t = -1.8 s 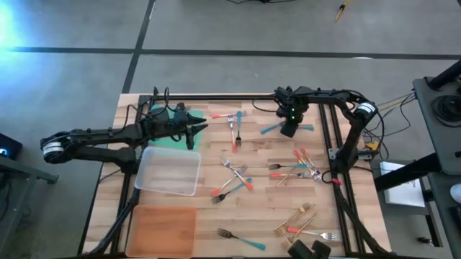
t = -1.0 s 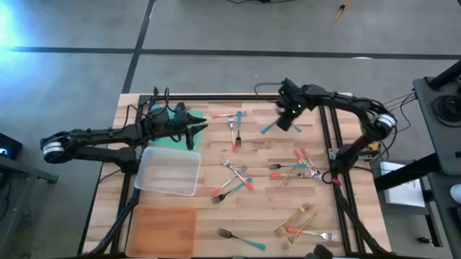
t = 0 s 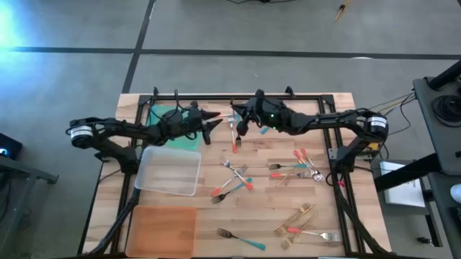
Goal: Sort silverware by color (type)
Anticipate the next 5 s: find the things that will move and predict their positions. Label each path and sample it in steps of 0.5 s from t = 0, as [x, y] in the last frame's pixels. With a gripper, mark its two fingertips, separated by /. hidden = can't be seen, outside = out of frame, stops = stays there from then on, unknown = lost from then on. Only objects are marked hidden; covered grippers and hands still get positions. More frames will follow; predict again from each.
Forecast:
black fork with teal handle: [233, 110] [223, 113] [217, 114] [218, 114] [218, 114] [218, 114] [197, 115] [175, 116] stops
robot's left gripper: [220, 114]/[223, 119] [222, 111]/[225, 119] [221, 114]/[224, 121] [221, 114]/[223, 118] [221, 115]/[222, 117] [222, 115]/[222, 115] [209, 114]/[209, 114] [169, 117]/[169, 117] [169, 123]/[169, 123] [167, 121]/[168, 122] [169, 119]/[172, 121]
robot's right gripper: [232, 106]/[232, 106] [222, 108]/[222, 108] [216, 109]/[216, 109] [218, 108]/[218, 108] [217, 110]/[217, 110] [217, 111]/[217, 111] [224, 119]/[226, 114] [232, 124]/[233, 120] [233, 125]/[234, 121] [234, 126]/[236, 122] [247, 123]/[249, 120]

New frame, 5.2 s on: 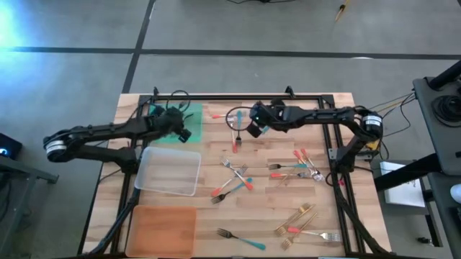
robot's left gripper: [181, 119]/[184, 121] [209, 120]/[210, 124] [209, 122]/[210, 126] [208, 129]/[209, 133] [209, 131]/[210, 135] stops
robot's right gripper: [258, 116]/[260, 113] [268, 116]/[275, 114] [276, 120]/[283, 120] [271, 141]/[277, 138] [275, 160]/[278, 155] [277, 165]/[280, 160] [280, 171]/[282, 165] [284, 172]/[284, 165] [284, 168]/[284, 168] [266, 154]/[266, 154] [235, 138]/[235, 138]

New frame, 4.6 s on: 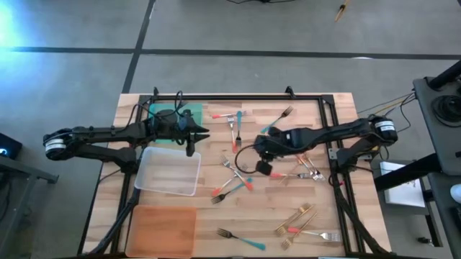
black fork with teal handle: hidden hidden [228, 128] [223, 129] [222, 129] [221, 129] [220, 127] [209, 124] [172, 124] stops
robot's left gripper: [209, 132]/[209, 135] [211, 137]/[211, 141] [214, 140]/[213, 145] [225, 133]/[224, 141] [226, 128]/[225, 136] [226, 126]/[226, 134] [226, 133]/[226, 133] [213, 126]/[213, 126] [173, 117]/[173, 117] [169, 115]/[170, 117] [178, 119]/[180, 122]
robot's right gripper: [258, 152]/[258, 152] [233, 134]/[233, 134] [228, 127]/[228, 127] [223, 127]/[223, 127] [221, 128]/[221, 128] [217, 127]/[217, 127] [216, 125]/[216, 125] [225, 133]/[227, 128] [247, 146]/[250, 141] [253, 148]/[255, 143] [283, 154]/[286, 149]

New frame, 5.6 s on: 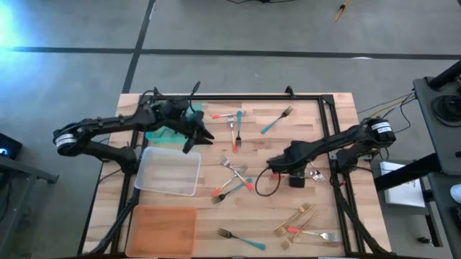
gold fork: [291, 171] [291, 171] [291, 171] hidden hidden [266, 147] [255, 144] [251, 145] [246, 145] stops
silver fork with red handle: [305, 164] [305, 164] [305, 164] [301, 165] [297, 166] [294, 187] [297, 192] stops
robot's left gripper: [214, 139]/[213, 143] [214, 137]/[214, 141] [214, 137]/[214, 141] [214, 137]/[214, 141] [214, 137]/[214, 141] [214, 137]/[214, 141] [219, 152]/[216, 156] [232, 147]/[230, 152] [229, 159]/[224, 164] [244, 147]/[241, 152] [247, 137]/[245, 143]
robot's right gripper: [298, 169]/[298, 164] [292, 172]/[291, 168] [289, 173]/[288, 169] [287, 170]/[287, 170] [271, 164]/[271, 164] [270, 145]/[270, 144] [252, 143]/[252, 142] [242, 147]/[243, 146] [245, 145]/[245, 144] stops

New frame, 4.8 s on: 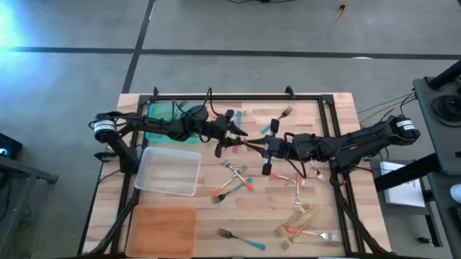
gold fork: [246, 144] [247, 143] [247, 142] [248, 141] [214, 140] [182, 146] [165, 157] [165, 163] [166, 170] [168, 178] [170, 185]
robot's left gripper: [247, 136]/[246, 142] [249, 139]/[247, 145] [251, 141]/[250, 143] [250, 142]/[250, 142] [221, 137]/[221, 137] [172, 149]/[172, 149] [163, 159]/[163, 159] [164, 164]/[164, 164] [164, 166]/[166, 170] [199, 157]/[200, 161] [202, 155]/[202, 160]
robot's right gripper: [245, 143]/[245, 143] [245, 142]/[245, 142] [245, 141]/[246, 140] [245, 143]/[246, 137] [252, 142]/[254, 133] [254, 149]/[256, 142] [259, 152]/[261, 147] [261, 153]/[263, 148] [269, 155]/[272, 149] [293, 165]/[297, 162] [300, 183]/[305, 181]

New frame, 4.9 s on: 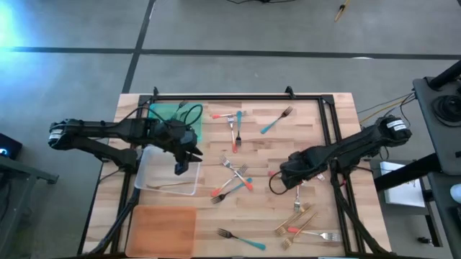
silver fork with red handle: [297, 192] [294, 193] [293, 193] [293, 193] [293, 193] [293, 191] [286, 177] [273, 158] [266, 150] [263, 148] [259, 147]
robot's left gripper: [202, 155]/[202, 160] [202, 155]/[201, 160] [201, 156]/[201, 161] [199, 156]/[199, 161] [198, 157]/[198, 162] [197, 160]/[197, 165] [204, 158]/[204, 162] [226, 150]/[225, 155] [246, 141]/[247, 148] [247, 132]/[249, 141] [247, 128]/[250, 137]
robot's right gripper: [299, 180]/[304, 178] [296, 190]/[300, 188] [293, 189]/[298, 187] [287, 195]/[292, 193] [289, 197]/[294, 195] [293, 194]/[294, 194] [289, 185]/[289, 185] [267, 148]/[267, 148] [257, 140]/[257, 140] [256, 139]/[256, 139] [252, 137]/[252, 137]

